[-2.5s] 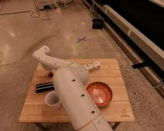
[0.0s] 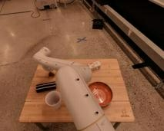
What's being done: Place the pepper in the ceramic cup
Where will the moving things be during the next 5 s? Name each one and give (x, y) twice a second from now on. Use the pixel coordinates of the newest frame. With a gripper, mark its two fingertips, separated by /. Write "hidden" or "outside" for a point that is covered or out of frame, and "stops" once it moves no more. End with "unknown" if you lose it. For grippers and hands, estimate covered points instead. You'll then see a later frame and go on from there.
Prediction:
dark red pepper: (51, 74) (51, 74) (50, 71) (49, 73) (48, 74) (47, 75) (48, 78) (50, 80) (50, 83) (49, 84) (47, 86)
robot's right gripper: (55, 74)/(47, 73) (52, 74)/(48, 73) (50, 71)/(49, 70) (48, 70)/(47, 70) (45, 74)/(44, 73) (48, 76)/(47, 76) (53, 80)/(50, 79) (52, 83)/(45, 82) (52, 84)/(45, 82) (52, 86)/(45, 85) (47, 86)/(45, 86)

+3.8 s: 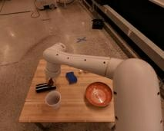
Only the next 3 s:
dark red pepper: (50, 82) (49, 84) (47, 84) (48, 89) (48, 94) (50, 98) (52, 100)
robot's right gripper: (53, 84)/(46, 83) (52, 87)/(45, 85) (47, 86)/(45, 86) (47, 89)/(46, 89) (49, 97)/(48, 96) (53, 101)/(48, 100) (61, 102)/(42, 101)

